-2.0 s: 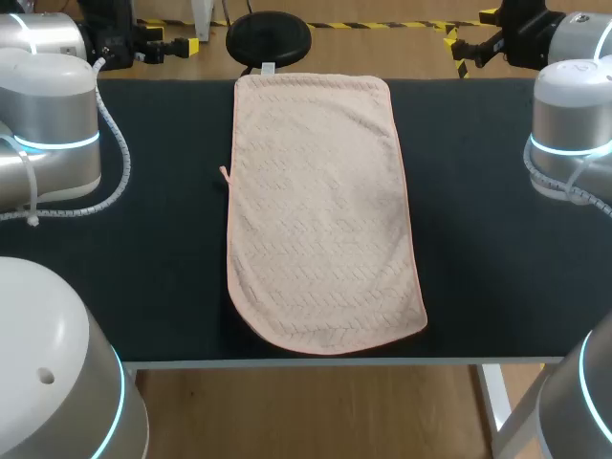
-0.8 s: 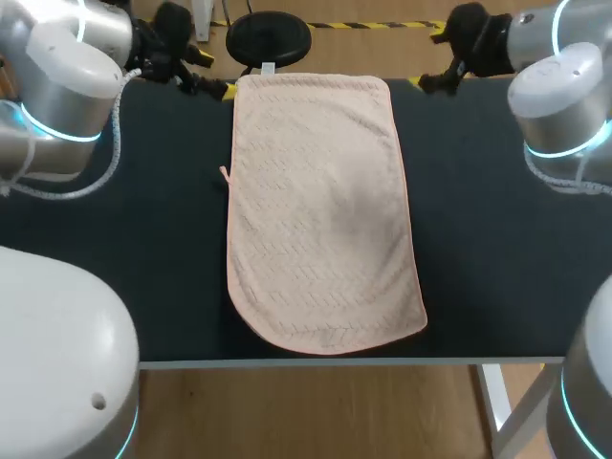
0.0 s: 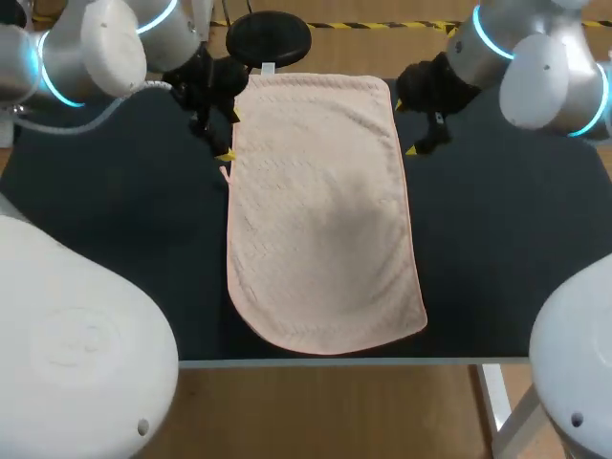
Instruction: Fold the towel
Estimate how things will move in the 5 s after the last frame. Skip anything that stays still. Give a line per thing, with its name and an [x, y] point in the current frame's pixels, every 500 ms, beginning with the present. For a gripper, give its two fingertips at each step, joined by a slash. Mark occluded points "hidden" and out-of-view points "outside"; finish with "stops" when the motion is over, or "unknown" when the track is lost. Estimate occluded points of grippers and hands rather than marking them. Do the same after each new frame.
pink towel: [320, 203] [320, 203] [320, 203] [320, 203] [320, 203] [320, 203] [320, 203] [320, 201] [320, 184] [319, 130] [318, 78]
robot's left gripper: [239, 125]/[234, 158] [252, 127]/[251, 158] [252, 142]/[254, 173] [252, 153]/[253, 184] [254, 163]/[254, 195] [254, 168]/[254, 198] [255, 176]/[255, 191] [255, 181]/[255, 182] [256, 151]/[256, 151] [231, 49]/[231, 50] outside
robot's right gripper: [407, 155]/[397, 117] [395, 158]/[390, 125] [388, 174]/[388, 139] [388, 186]/[386, 152] [385, 191]/[383, 158] [387, 196]/[383, 164] [388, 198]/[385, 169] [388, 184]/[387, 178] [390, 155]/[390, 154] [401, 58]/[401, 57] outside

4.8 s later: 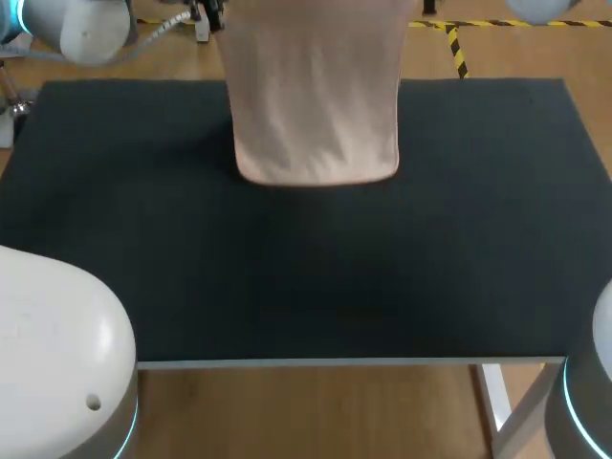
pink towel: [318, 81] [319, 72] [317, 90] [313, 126] [314, 148] [315, 167] [315, 179] stops
robot's left gripper: outside outside [235, 30]/[235, 31] [227, 84]/[227, 84] [236, 118]/[236, 118] [242, 137]/[242, 137] [251, 116]/[257, 131] [225, 89]/[232, 121] [207, 92]/[198, 125] [211, 89]/[198, 118] [211, 88]/[198, 118]
robot's right gripper: outside outside [402, 28]/[402, 28] [410, 67]/[410, 67] [402, 118]/[402, 117] [395, 134]/[395, 133] [384, 128]/[387, 108] [389, 121]/[394, 80] [385, 121]/[385, 80] [394, 129]/[404, 91] [390, 152]/[413, 127]

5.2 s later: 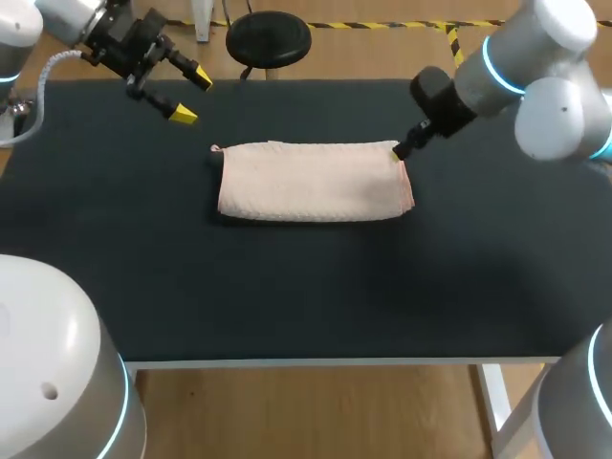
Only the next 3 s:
pink towel: [315, 181] [315, 181] [315, 181] [315, 181] [314, 179] [295, 177] [272, 174]
robot's right gripper: [392, 160]/[418, 142] [388, 165]/[416, 167] [385, 172]/[408, 191] [369, 169]/[390, 186] [371, 166]/[379, 173] [331, 125]/[332, 126] [258, 140]/[259, 141]

